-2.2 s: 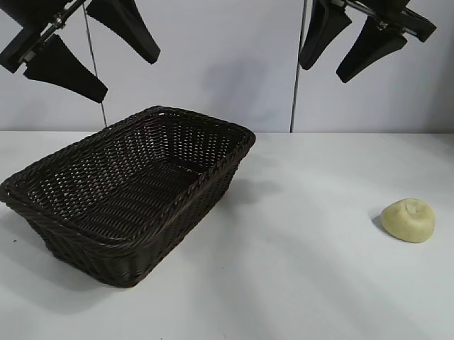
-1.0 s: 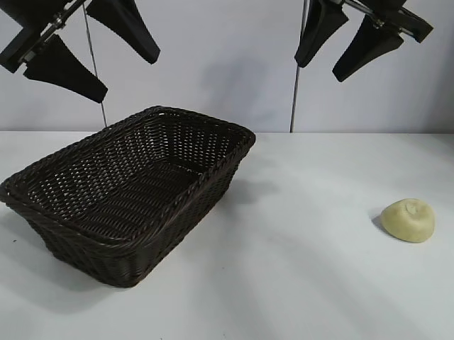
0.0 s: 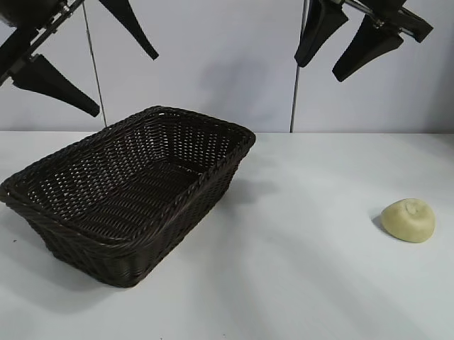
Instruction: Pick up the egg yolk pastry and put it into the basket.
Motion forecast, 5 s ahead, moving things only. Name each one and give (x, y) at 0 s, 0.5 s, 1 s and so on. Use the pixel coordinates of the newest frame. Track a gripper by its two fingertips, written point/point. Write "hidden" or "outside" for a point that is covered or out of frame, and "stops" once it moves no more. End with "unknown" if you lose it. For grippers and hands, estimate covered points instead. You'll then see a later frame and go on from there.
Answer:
dark wicker basket: (128, 193) (128, 193) (128, 193) (128, 193) (128, 193) (128, 193) (130, 192) (140, 196) (158, 197) (179, 191) (195, 177)
left gripper: (96, 113)/(156, 57) (18, 118)/(87, 70) (2, 168)/(59, 113) (8, 218)/(73, 152) (7, 233)/(69, 174) (27, 250)/(82, 197) (48, 244)/(71, 216) (53, 241)/(61, 223) (60, 228)/(69, 213) (68, 203)/(81, 194) (77, 175)/(91, 169)

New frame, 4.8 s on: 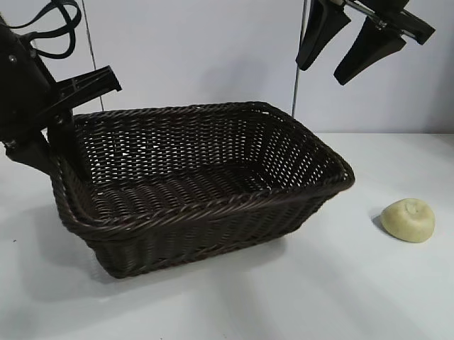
dark wicker basket: (194, 186) (199, 176) (202, 192) (199, 202) stops
left gripper: (74, 186)/(89, 180) (84, 166)/(98, 161) (93, 173)/(108, 170) (94, 185)/(109, 186) (84, 182)/(119, 179) (75, 173)/(127, 160) (69, 156)/(121, 137) (53, 128)/(107, 112) (55, 109)/(111, 86) (89, 96)/(143, 65) (112, 87)/(164, 49)

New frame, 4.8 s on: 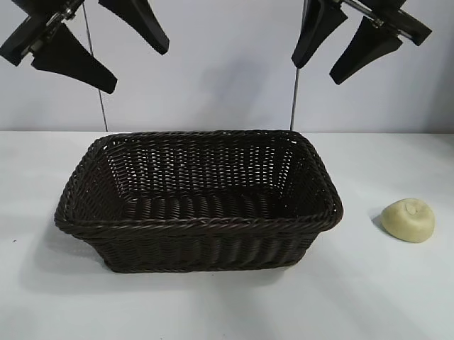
pale yellow egg yolk pastry: (408, 220) (408, 220) (408, 220) (408, 220) (408, 220) (408, 220) (408, 216) (407, 205) (393, 137) (332, 95) (280, 124)
right gripper: (297, 64)/(336, 80) (297, 64)/(336, 80) (334, 71)/(374, 84) (381, 79)/(422, 89) (402, 107)/(450, 115) (394, 165)/(449, 174) (395, 201)/(443, 206) (402, 202)/(430, 199) (390, 138)/(412, 135) (329, 95)/(351, 92) (273, 112)/(299, 111)

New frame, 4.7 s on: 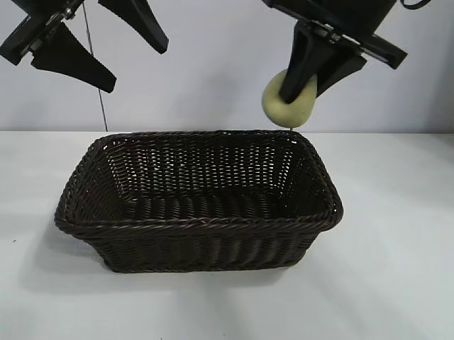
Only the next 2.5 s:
pale yellow egg yolk pastry: (289, 98) (273, 144) (257, 189) (251, 208) stops
right gripper: (286, 99)/(308, 96) (263, 121)/(293, 123) (240, 143)/(278, 149) (229, 143)/(274, 154) (251, 107)/(295, 120) (292, 84)/(336, 98)

